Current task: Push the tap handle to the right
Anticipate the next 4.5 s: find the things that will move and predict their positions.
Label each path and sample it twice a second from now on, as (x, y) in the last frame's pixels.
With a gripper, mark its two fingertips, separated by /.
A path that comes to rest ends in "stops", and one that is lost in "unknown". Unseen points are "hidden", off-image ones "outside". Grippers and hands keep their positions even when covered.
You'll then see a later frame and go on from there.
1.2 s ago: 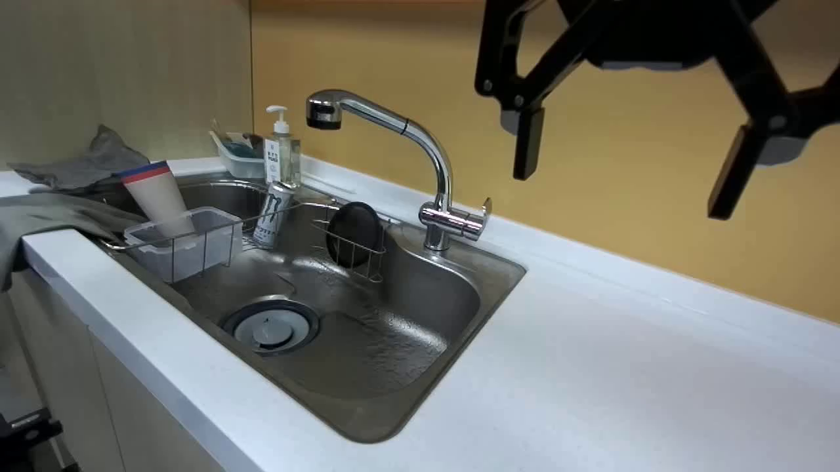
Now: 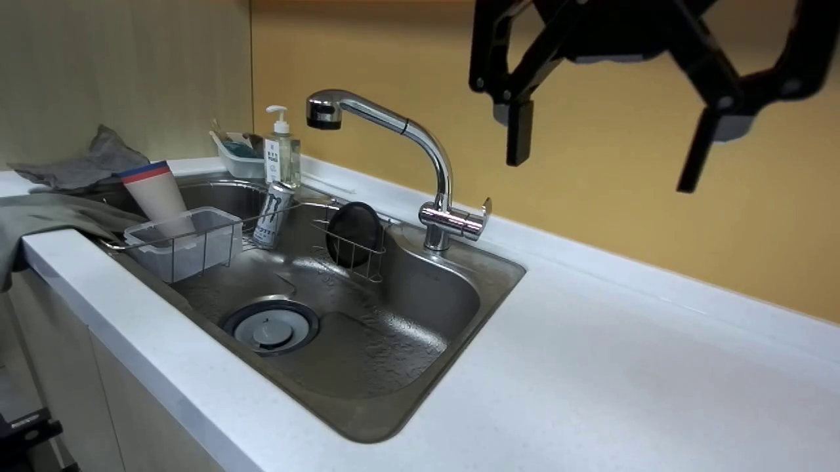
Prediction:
black robot gripper: (517, 165)/(686, 191) (501, 149)/(606, 163) (500, 148)/(573, 160) (491, 163)/(551, 180) (472, 179)/(520, 199) (468, 190)/(513, 209) (470, 197)/(515, 217) (473, 204)/(519, 225) (486, 210)/(532, 232) (493, 214)/(539, 236)

